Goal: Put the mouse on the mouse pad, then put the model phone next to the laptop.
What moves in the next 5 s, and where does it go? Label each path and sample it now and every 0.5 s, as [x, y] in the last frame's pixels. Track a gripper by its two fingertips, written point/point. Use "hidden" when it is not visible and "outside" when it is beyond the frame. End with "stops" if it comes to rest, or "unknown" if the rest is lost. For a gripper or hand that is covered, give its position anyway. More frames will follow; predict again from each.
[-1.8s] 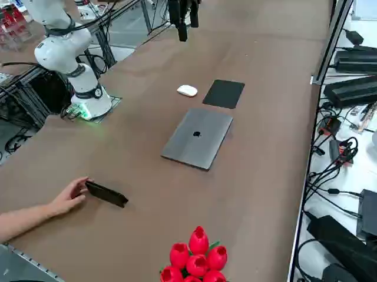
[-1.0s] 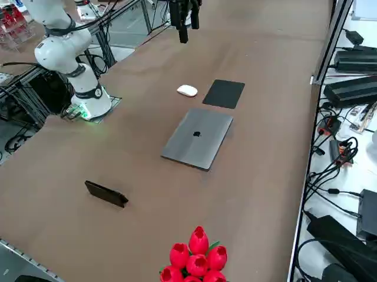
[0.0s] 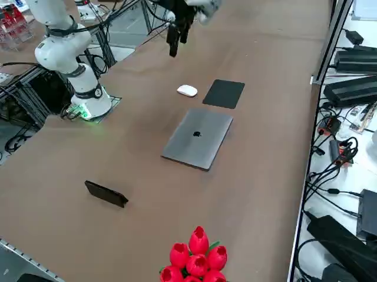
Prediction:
gripper: [172, 56]/[183, 44] [186, 62]/[194, 51] [187, 74]/[198, 64] [181, 90]/[193, 81] [185, 92]/[196, 84] [184, 93]/[196, 84] [182, 93]/[194, 85] [181, 93]/[193, 85] [181, 94]/[192, 86] [181, 96]/[192, 89] [187, 92]/[196, 85]

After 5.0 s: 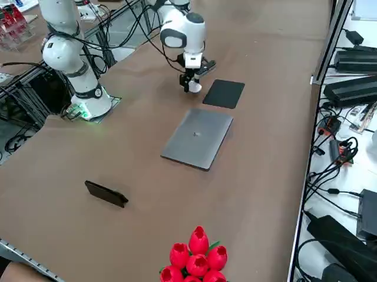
white computer mouse: [193, 86] [205, 85] [217, 83] [223, 84] [223, 86] [222, 88] [223, 89] [225, 91] stops
gripper: [187, 92]/[196, 85] [203, 79]/[214, 71] [215, 82]/[228, 76] [216, 91]/[228, 85] [219, 92]/[226, 83] [220, 95]/[224, 85] [223, 94]/[227, 83] [224, 92]/[228, 81] [211, 74]/[220, 62] [169, 89]/[187, 75] [114, 152]/[135, 133]

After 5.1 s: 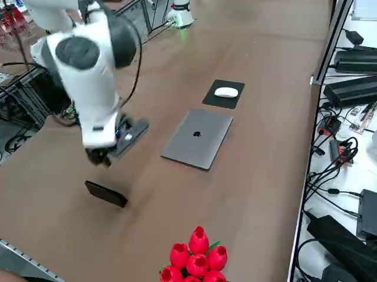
dark green model phone: [106, 194] [106, 194] [106, 194] [106, 194] [106, 194] [119, 183] [137, 169] [152, 159] [162, 162] [167, 166] [170, 169]
gripper: [107, 163]/[128, 143] [97, 183]/[115, 162] [85, 198]/[102, 177] [89, 200]/[105, 180] [97, 204]/[111, 186] [105, 197]/[109, 192] [124, 181]/[126, 178] [149, 160]/[150, 156] [163, 163]/[164, 159] [169, 164]/[170, 160] [172, 168]/[173, 164]

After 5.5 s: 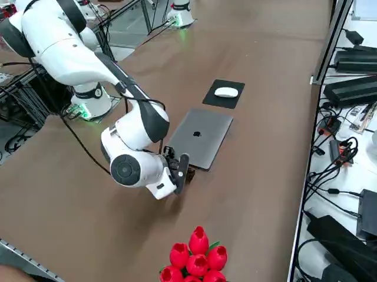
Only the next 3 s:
gripper: [172, 173]/[174, 161] [166, 191]/[172, 167] [160, 187]/[169, 161] [182, 112]/[195, 92] [190, 55]/[199, 40] [191, 50]/[200, 36] [193, 49]/[202, 35]

